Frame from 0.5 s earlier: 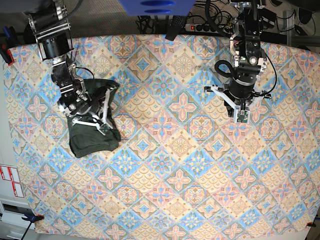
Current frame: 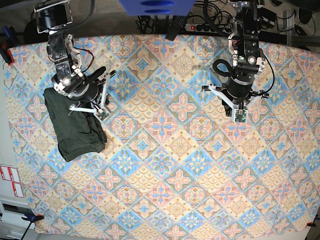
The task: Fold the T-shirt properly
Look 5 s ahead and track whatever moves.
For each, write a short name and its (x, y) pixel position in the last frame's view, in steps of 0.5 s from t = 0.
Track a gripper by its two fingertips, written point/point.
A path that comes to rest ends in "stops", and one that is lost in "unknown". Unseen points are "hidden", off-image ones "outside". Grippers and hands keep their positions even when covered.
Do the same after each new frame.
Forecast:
dark green T-shirt: (75, 122) (79, 121) (83, 119) (83, 119) (74, 121) (72, 120) stops
robot's left gripper: (227, 110)/(227, 110) (224, 109)/(223, 109) (224, 109)/(223, 109) (224, 106)/(224, 106) (224, 106)/(223, 106) (224, 105)/(223, 105) (224, 105)/(223, 105) (219, 102)/(218, 102) stops
robot's right gripper: (105, 96)/(104, 97) (74, 118)/(73, 119) (102, 105)/(101, 106) (103, 107)/(102, 107) (78, 115)/(77, 115) (56, 115)/(55, 115) (52, 110)/(51, 110) (35, 110)/(34, 110) (41, 96)/(40, 96) (43, 87)/(42, 87) (48, 92)/(47, 92)

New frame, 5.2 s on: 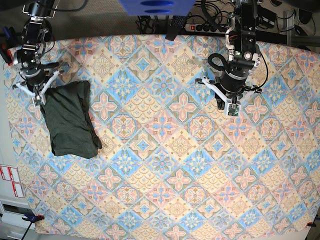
robot's left gripper: (219, 104)/(218, 104) (219, 104)/(218, 104) (219, 104)/(218, 103) (220, 92)/(220, 92) (240, 59)/(240, 59) (247, 17)/(246, 17) outside outside (211, 2)/(211, 1) (203, 11)/(203, 11) (200, 17)/(200, 17)
robot's right gripper: (46, 89)/(45, 89) (60, 79)/(59, 80) (73, 81)/(72, 82) (68, 88)/(67, 88) (56, 48)/(55, 48) (59, 11)/(58, 12) outside outside outside outside (143, 5)/(142, 5)

